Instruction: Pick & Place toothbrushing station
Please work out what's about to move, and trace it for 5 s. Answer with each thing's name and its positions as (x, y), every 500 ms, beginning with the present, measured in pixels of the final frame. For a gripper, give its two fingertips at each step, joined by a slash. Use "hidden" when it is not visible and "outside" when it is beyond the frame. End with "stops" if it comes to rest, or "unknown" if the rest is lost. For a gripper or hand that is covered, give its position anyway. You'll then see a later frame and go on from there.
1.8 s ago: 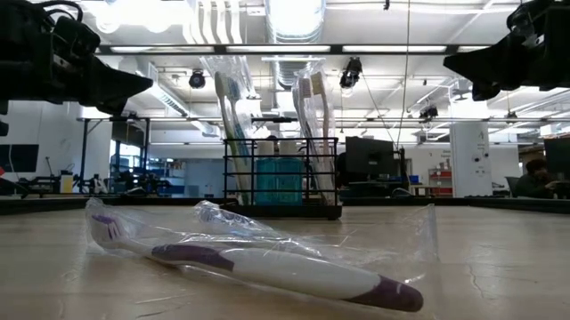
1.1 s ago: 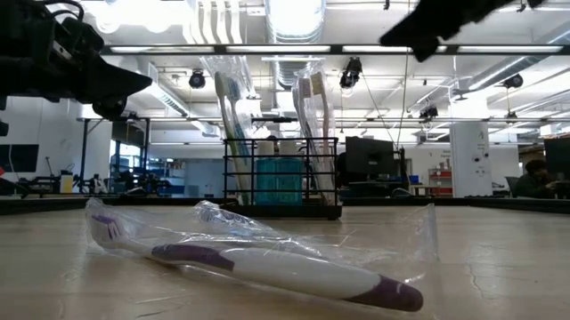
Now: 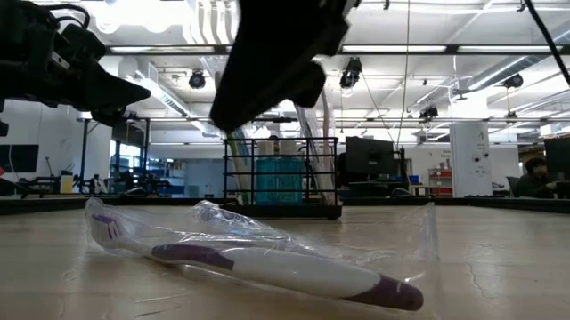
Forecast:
blue and white wrapped toothbrush: (265, 238) (270, 238) (283, 227) (287, 92) (325, 4) (341, 16) (307, 15) (276, 9) (254, 12) (249, 16) (228, 9)
robot's left gripper: (145, 98)/(145, 97) (144, 99)/(144, 99) (144, 99)/(144, 98) (142, 100)/(142, 100) (134, 71)/(131, 69) (144, 38)/(127, 25) (199, 22)/(189, 9) outside outside outside outside
robot's right gripper: (222, 121)/(224, 125) (240, 236)/(254, 235) (254, 244)/(261, 241) (258, 128)/(258, 128) outside outside (297, 9)/(297, 9) outside outside outside outside

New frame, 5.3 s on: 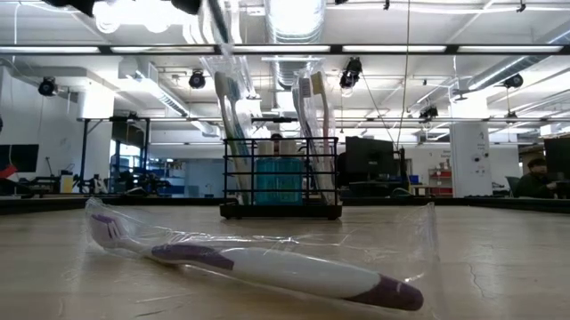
blue and white wrapped toothbrush: (212, 3) (145, 3) (137, 40) (143, 44) (186, 21) (239, 32) (258, 82) (254, 101) (254, 116) (255, 130) (255, 130)
robot's left gripper: outside outside (145, 25)/(144, 25) (143, 28)/(142, 27) outside (256, 9)/(255, 8) (268, 53)/(266, 53) (264, 72)/(263, 72) (268, 113)/(266, 113) (270, 101)/(259, 97) (263, 38)/(243, 28)
robot's right gripper: outside outside (435, 12)/(435, 12) (442, 40)/(442, 40) (442, 39)/(442, 39) (442, 40)/(442, 40) (441, 47)/(441, 47) stops

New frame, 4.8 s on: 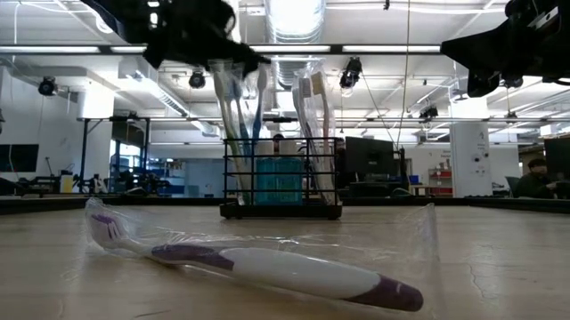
blue and white wrapped toothbrush: (255, 130) (255, 130) (254, 133) (253, 141) stops
robot's left gripper: (269, 60)/(251, 53) (264, 31)/(258, 28) (277, 67)/(276, 67) (271, 85)/(270, 85) (265, 75)/(265, 75) outside (144, 47)/(144, 47) (145, 92)/(145, 92) (141, 92)/(141, 92) (149, 117)/(149, 117) (150, 117)/(148, 117)
robot's right gripper: (441, 47)/(441, 47) (441, 46)/(441, 46) (441, 46)/(441, 46) (441, 47)/(441, 47) (441, 46)/(441, 47) (441, 47)/(441, 47) (439, 48)/(439, 48) (439, 48)/(439, 49) (439, 49)/(439, 49) (435, 56)/(435, 56) (415, 40)/(415, 40)

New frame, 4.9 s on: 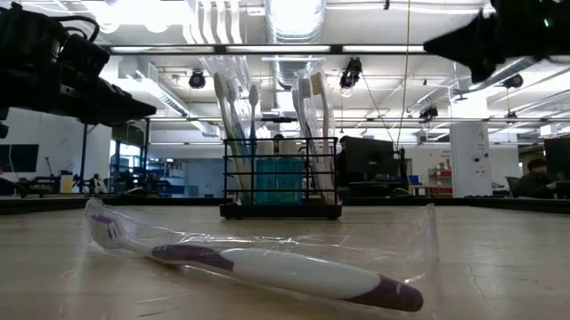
purple and white wrapped toothbrush: (262, 263) (262, 263) (262, 263) (263, 261) (264, 259) (263, 249) (248, 244) hidden hidden (294, 6) (282, 3)
robot's left gripper: (149, 117)/(149, 117) (150, 113)/(149, 113) (151, 111)/(150, 110) (151, 110)/(150, 110) (150, 114)/(149, 113) (150, 114)/(149, 113) (150, 114)/(149, 113) (150, 114)/(149, 114) (154, 97)/(153, 97) (157, 61)/(153, 58) outside
robot's right gripper: (425, 48)/(425, 48) (354, 14)/(354, 14) (280, 66)/(280, 67) (154, 101)/(203, 136) (158, 221)/(226, 236) (263, 310)/(286, 294) (255, 232)/(256, 231) outside outside outside outside

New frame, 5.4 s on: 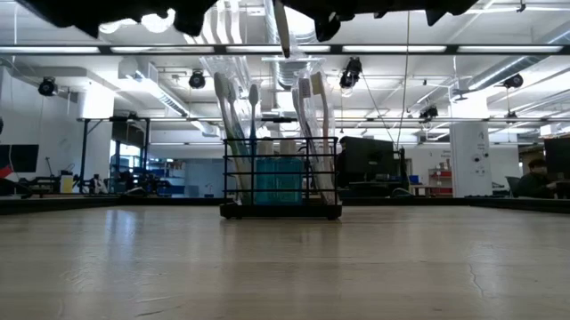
purple and white wrapped toothbrush: (278, 3) (273, 2) (268, 5) (262, 7) (251, 5) (240, 2) (221, 4) (190, 11) (159, 18) (254, 27) (330, 38)
robot's left gripper: outside outside outside outside outside outside outside outside outside outside (342, 28)/(343, 27)
robot's right gripper: outside outside (261, 4)/(261, 5) outside outside outside outside outside (451, 15)/(451, 15) (448, 22)/(448, 22) (448, 25)/(448, 25)

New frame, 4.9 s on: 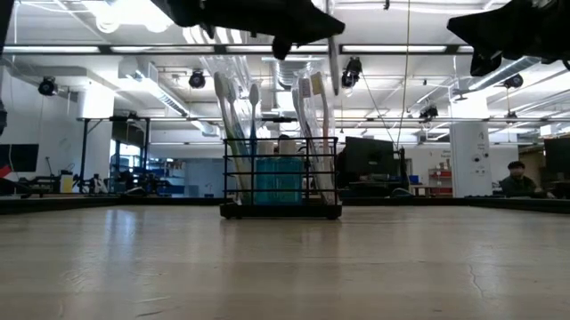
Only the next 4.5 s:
purple and white wrapped toothbrush: (330, 34) (328, 54) (325, 74) (324, 84) (324, 87) (323, 89) (322, 90) (322, 93) (320, 92) (319, 120)
robot's left gripper: (335, 22)/(336, 20) (341, 44)/(342, 43) (336, 65)/(337, 64) (334, 73)/(334, 72) (338, 88)/(338, 86) (337, 86)/(337, 85) (334, 95)/(335, 94) (334, 87)/(335, 84) (330, 78)/(331, 73) (330, 81)/(331, 70)

